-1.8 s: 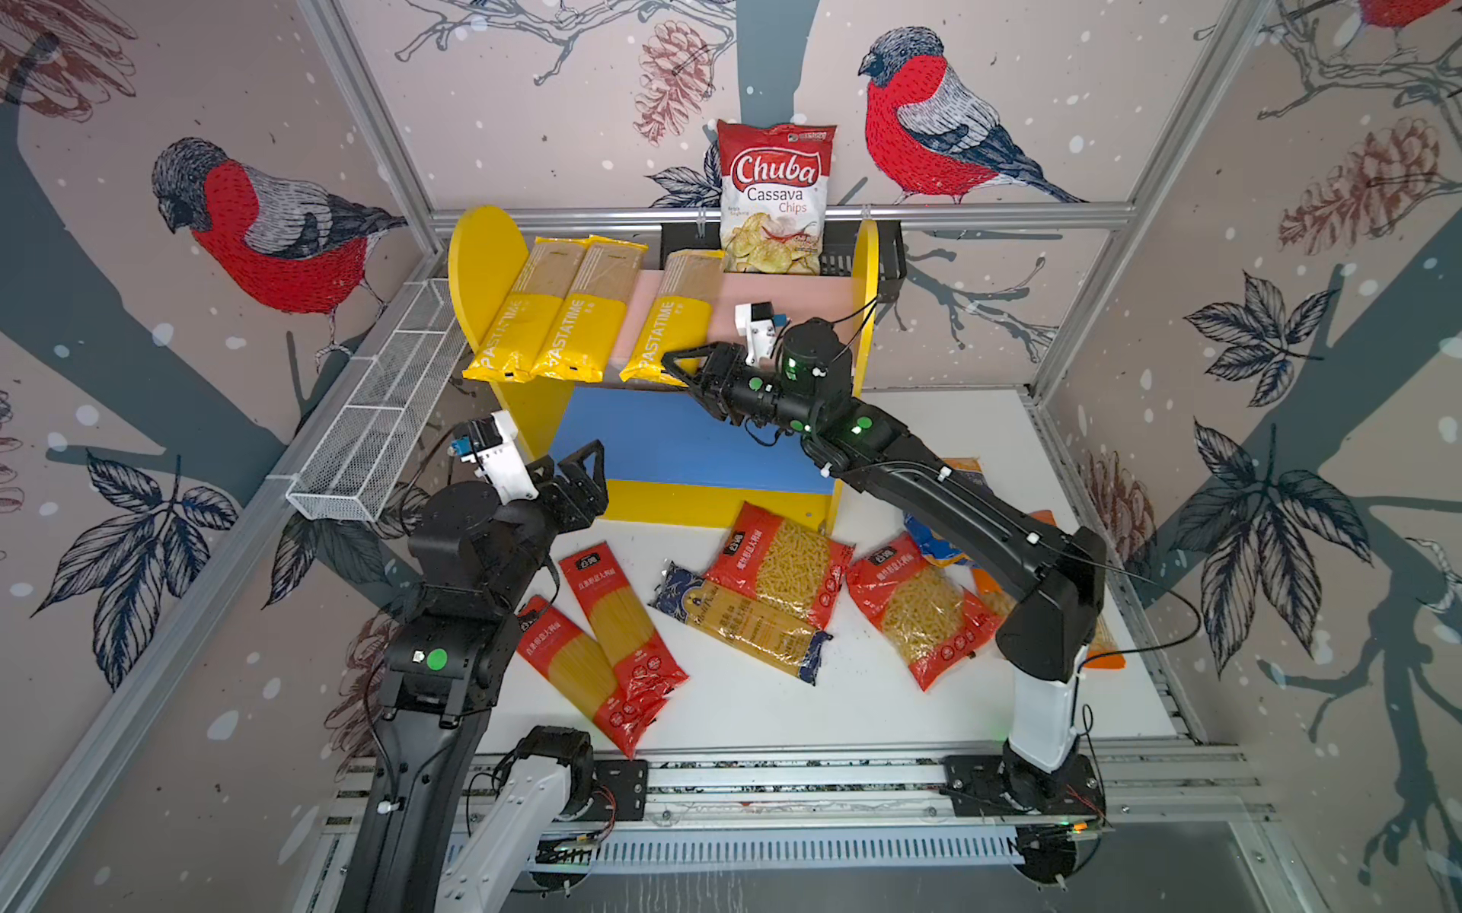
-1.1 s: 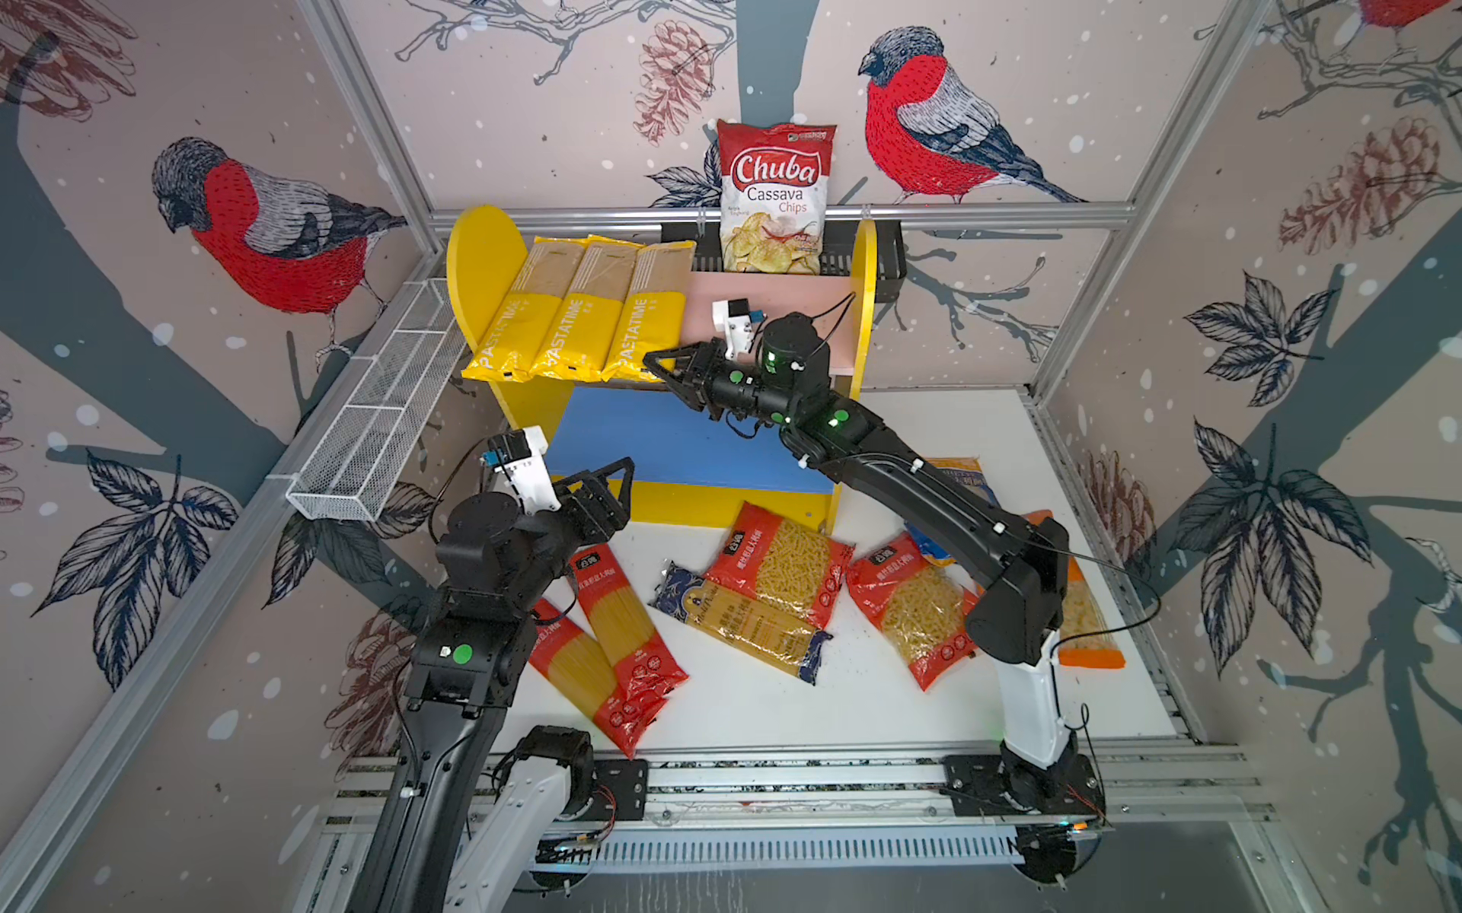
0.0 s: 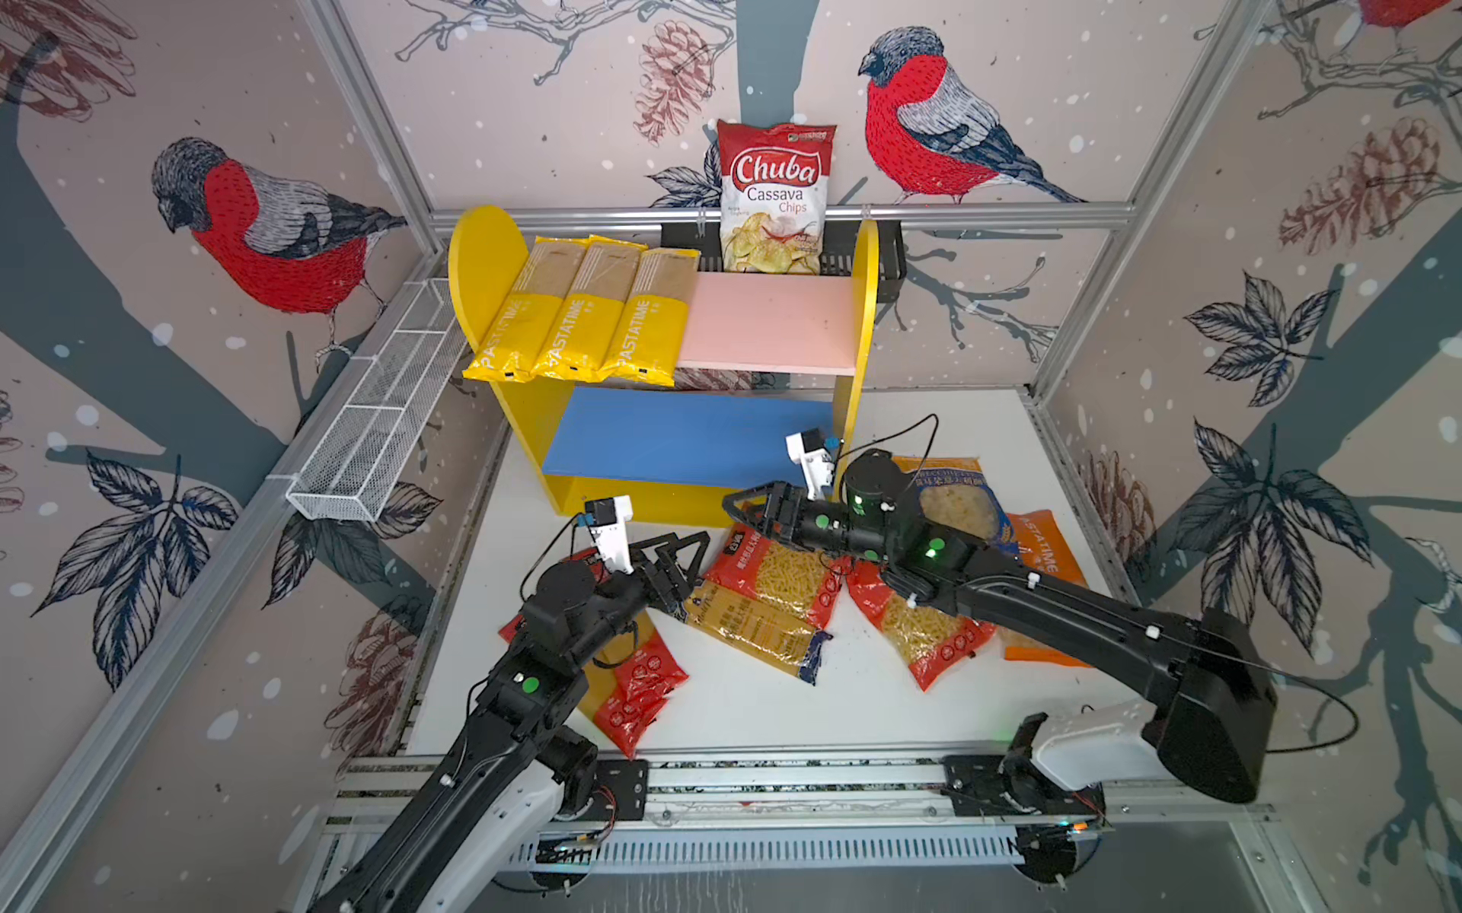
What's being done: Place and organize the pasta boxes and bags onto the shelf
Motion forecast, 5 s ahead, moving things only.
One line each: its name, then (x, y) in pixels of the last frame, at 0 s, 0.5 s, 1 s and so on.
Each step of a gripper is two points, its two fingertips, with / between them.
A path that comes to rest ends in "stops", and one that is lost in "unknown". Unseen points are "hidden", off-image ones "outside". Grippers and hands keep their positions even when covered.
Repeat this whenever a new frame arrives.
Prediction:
blue-ended spaghetti bag: (740, 623) (740, 623) (740, 623) (738, 635) (735, 643) (732, 640) (758, 612) (772, 614) (772, 616) (765, 573) (752, 543)
robot's left gripper: (678, 536)/(707, 536) (726, 589)/(760, 588) (718, 607)/(751, 603) (708, 615)/(739, 608) (689, 625)/(714, 617) (687, 604)/(711, 596) (694, 572)/(721, 567) (721, 611)/(743, 606) (732, 603)/(748, 598) (725, 552)/(746, 549) (748, 520)/(758, 522)
robot's right gripper: (725, 500)/(744, 511) (767, 587)/(793, 592) (766, 617)/(794, 616) (758, 656)/(786, 652) (729, 635)/(753, 633) (716, 633)/(719, 633) (764, 598)/(767, 598) (775, 614)/(793, 619) (773, 629)/(777, 630) (766, 594)/(769, 594) (754, 570)/(756, 568)

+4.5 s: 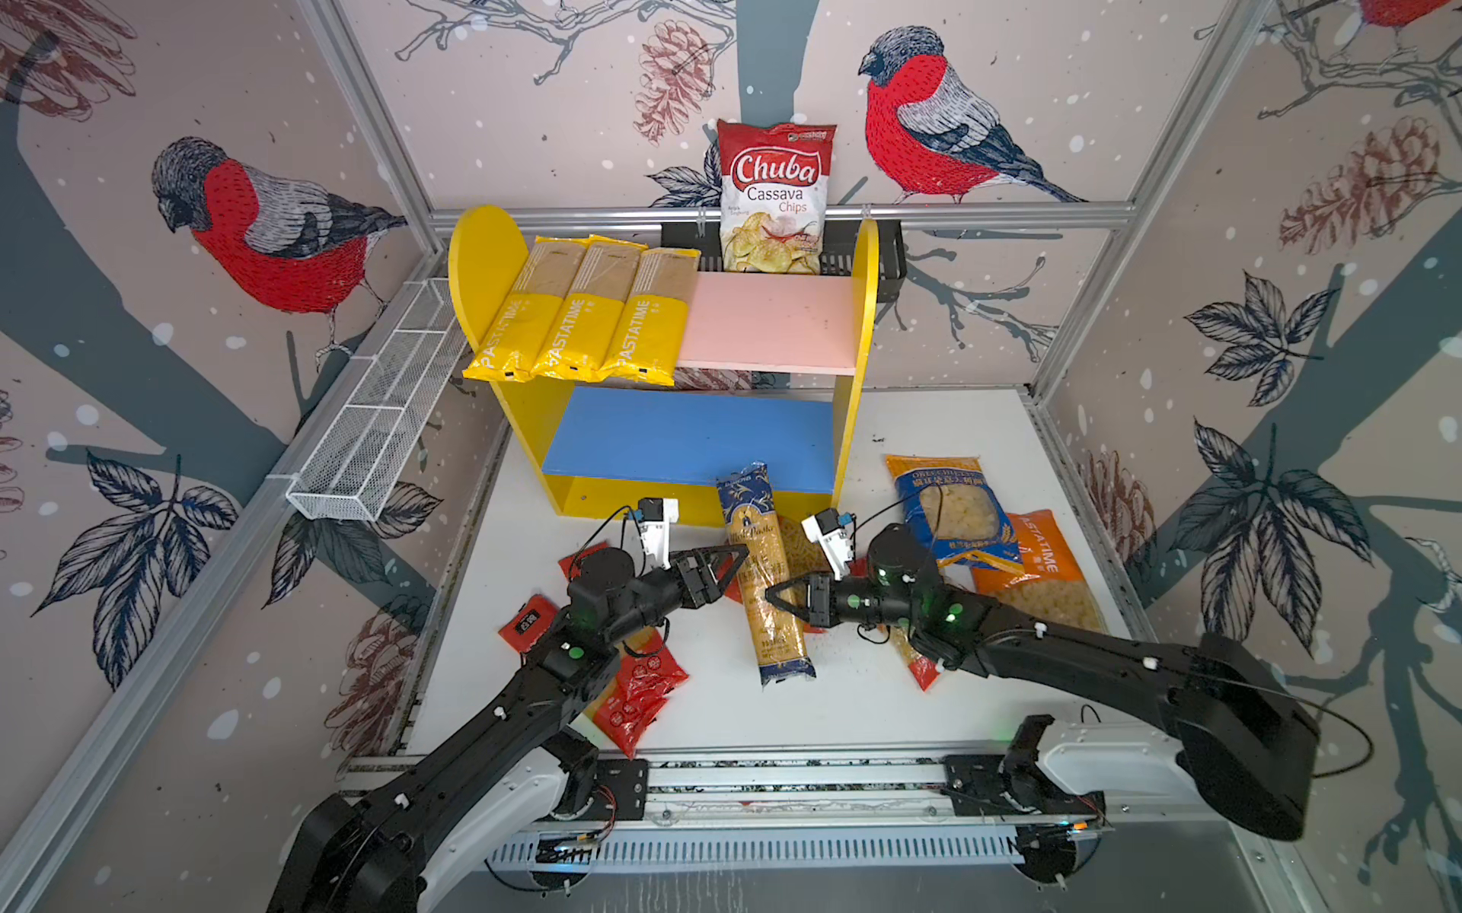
blue-ended spaghetti bag: (765, 573) (752, 543) (753, 509) (755, 482) (753, 461) (748, 387) (731, 318) (721, 324) stops
robot's left gripper: (725, 552)/(746, 549) (748, 521)/(758, 522) (761, 499)/(765, 500) (764, 452)/(768, 453) (759, 440)/(765, 441) (708, 433)/(723, 439) (678, 471)/(701, 477) (677, 490)/(701, 495) (681, 493)/(702, 494) (683, 495)/(704, 496) (662, 518)/(689, 510)
robot's right gripper: (766, 594)/(769, 594) (754, 570)/(756, 568) (759, 572)/(766, 564) (755, 587)/(762, 579) (751, 560)/(755, 556) (741, 464)/(745, 463) (703, 374)/(706, 382) (701, 372)/(708, 383) (690, 368)/(695, 375) (694, 382)/(708, 398) (683, 503)/(703, 505)

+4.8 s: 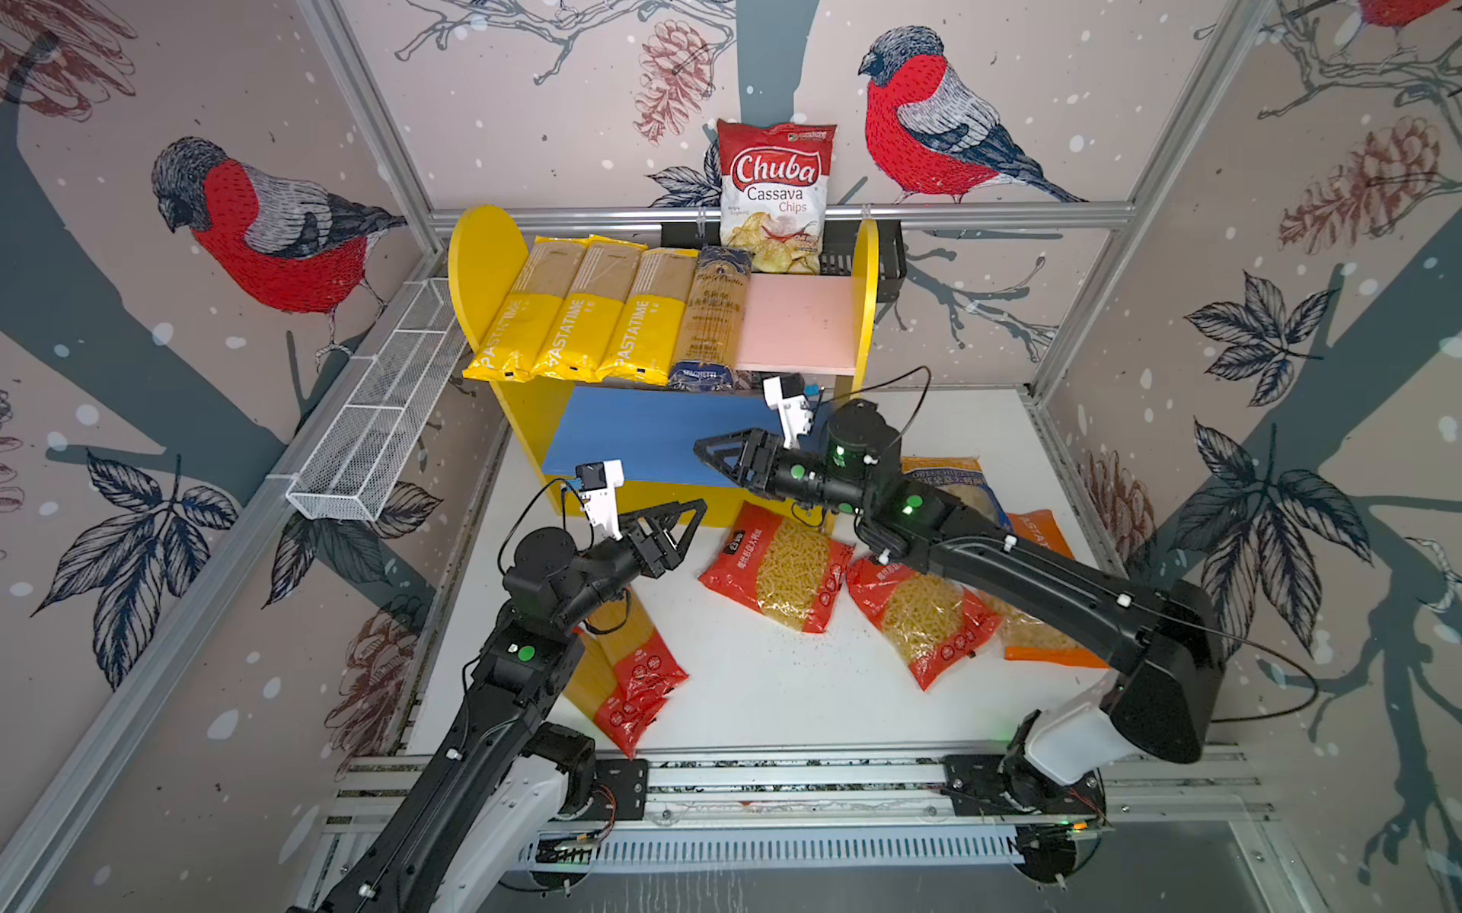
red spaghetti bag: (621, 623) (621, 623) (621, 623) (625, 621) (653, 613) (711, 614) (731, 621) (729, 623) (726, 622) (735, 601) (754, 568)
robot's left gripper: (680, 504)/(703, 503) (616, 570)/(649, 551) (596, 599)/(628, 574) (603, 597)/(633, 573) (605, 587)/(635, 563) (641, 578)/(669, 560) (674, 614)/(694, 602) (678, 629)/(691, 620) (683, 611)/(692, 605) (665, 552)/(685, 540) (692, 531)/(712, 526)
robot's right gripper: (695, 447)/(711, 456) (673, 582)/(697, 582) (640, 631)/(665, 628) (637, 633)/(651, 632) (652, 618)/(654, 618) (758, 614)/(759, 614) (749, 611)/(765, 614) (736, 630)/(757, 627) (729, 632)/(733, 632) (734, 611)/(739, 610) (762, 589)/(764, 587)

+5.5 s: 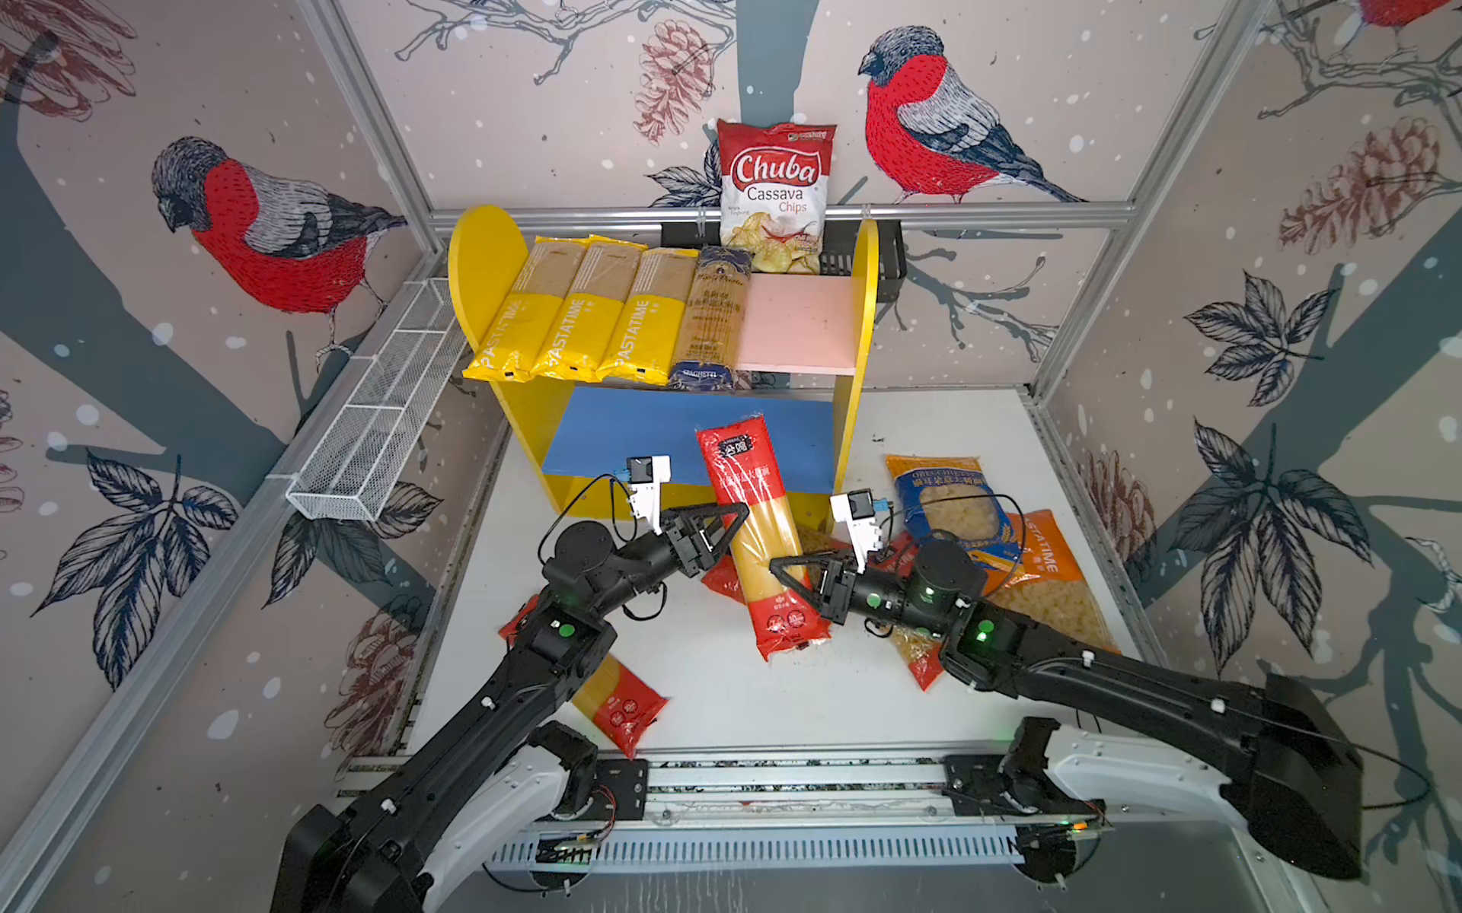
red spaghetti bag: (763, 536) (765, 520) (768, 502) (778, 456) (786, 385) (781, 324) (768, 332) stops
robot's left gripper: (732, 506)/(747, 509) (752, 492)/(758, 496) (763, 469)/(767, 472) (771, 444)/(775, 447) (727, 431)/(743, 440) (704, 466)/(723, 472) (710, 472)/(728, 477) (711, 478)/(728, 481) (709, 477)/(726, 481) (701, 485)/(723, 488) (659, 545)/(689, 536)
robot's right gripper: (772, 565)/(774, 562) (772, 555)/(774, 552) (777, 560)/(783, 547) (782, 556)/(784, 551) (774, 458)/(778, 456) (758, 373)/(763, 377) (762, 381)/(773, 393) (773, 381)/(777, 385) (767, 373)/(773, 379) (791, 424)/(805, 434) (717, 575)/(734, 574)

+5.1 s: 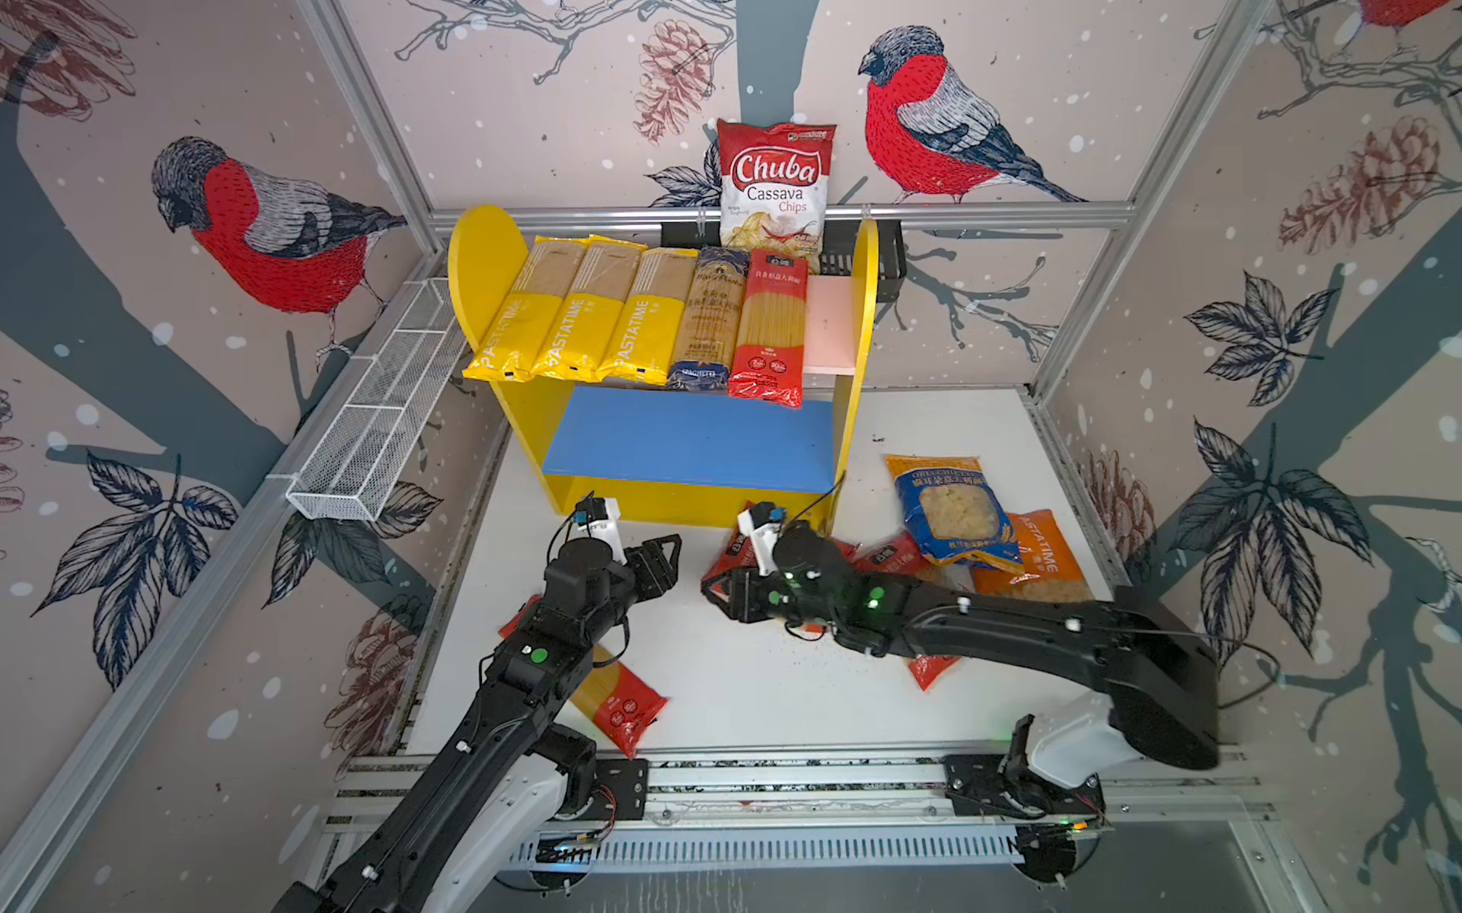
red spaghetti bag: (582, 676) (582, 676) (583, 676) (599, 674) (674, 647) (737, 624) (732, 628) (730, 628) (733, 608) (745, 565) (745, 547)
robot's left gripper: (648, 549)/(679, 539) (591, 546)/(623, 527) (600, 547)/(631, 530) (603, 538)/(634, 522) (630, 541)/(656, 528) (672, 607)/(694, 593) (679, 615)/(697, 603) (679, 626)/(690, 618) (664, 558)/(681, 546) (675, 519)/(694, 510) (708, 515)/(723, 514)
robot's right gripper: (702, 588)/(720, 586) (617, 666)/(638, 658) (602, 680)/(618, 673) (616, 665)/(619, 664) (742, 610)/(743, 610) (763, 611)/(777, 614) (759, 626)/(783, 623) (738, 637)/(745, 635) (739, 621)/(743, 620) (761, 573)/(763, 572) (757, 568)/(758, 567)

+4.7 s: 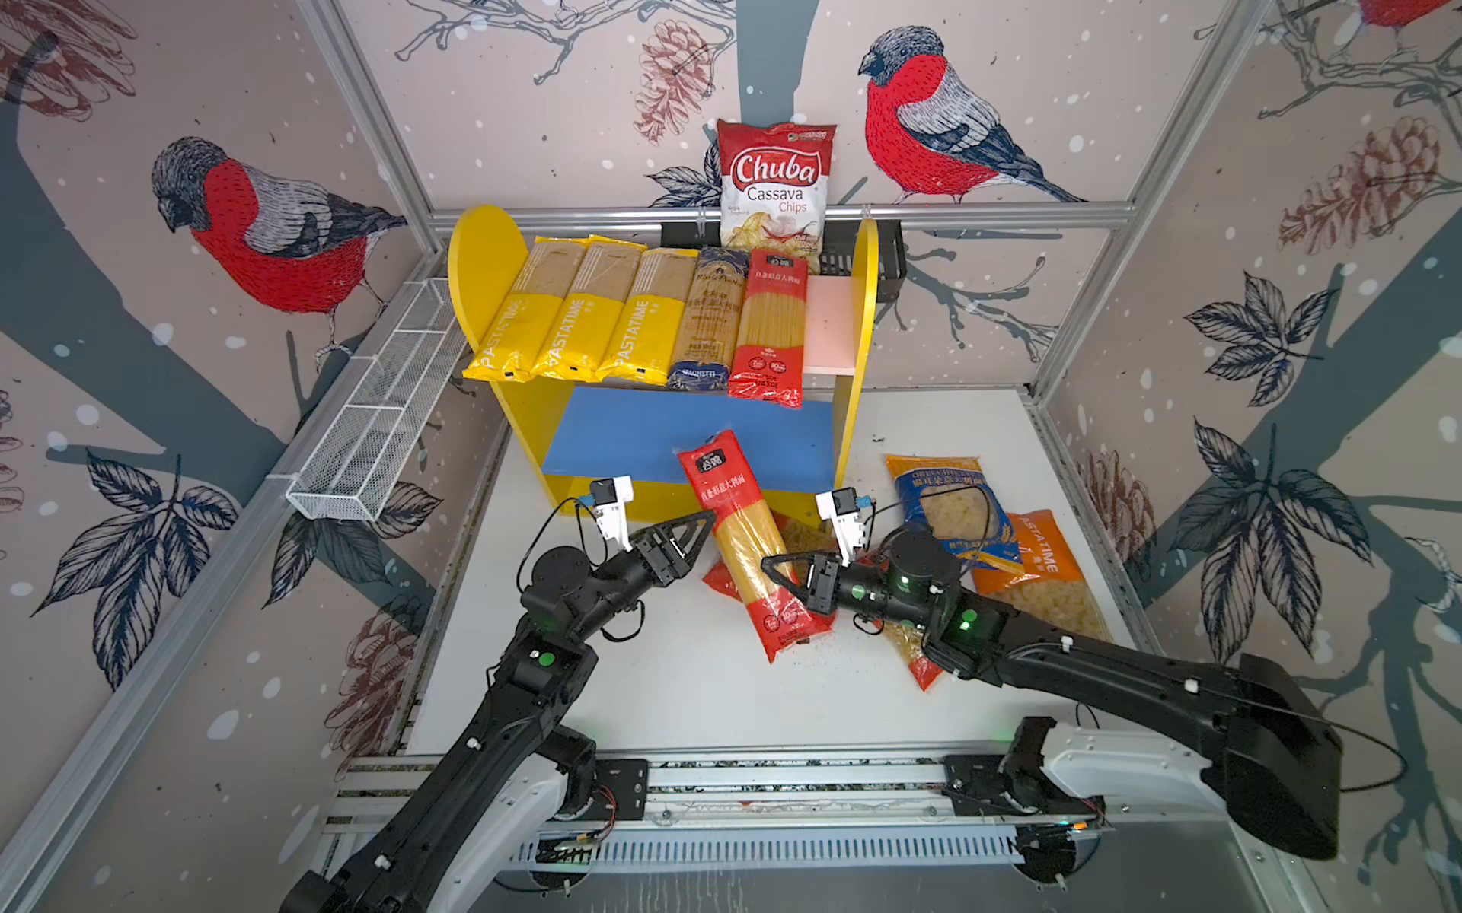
red spaghetti bag: (752, 546) (740, 548) (736, 536) (736, 516) (742, 487) (754, 456) (807, 341) (824, 305) (823, 317) stops
robot's left gripper: (696, 520)/(713, 515) (713, 511)/(724, 512) (722, 494)/(725, 496) (730, 479)/(734, 482) (739, 439)/(743, 442) (744, 419)/(748, 421) (731, 390)/(746, 397) (720, 446)/(735, 450) (721, 456)/(736, 458) (745, 433)/(763, 435) (773, 392)/(788, 392)
robot's right gripper: (762, 564)/(765, 563) (754, 570)/(756, 569) (751, 562)/(751, 560) (749, 562)/(752, 555) (753, 587)/(757, 573) (757, 564)/(758, 560) (793, 422)/(795, 422) (808, 364)/(811, 369) (817, 360)/(824, 375) (820, 368)/(826, 383) (847, 375)/(848, 380)

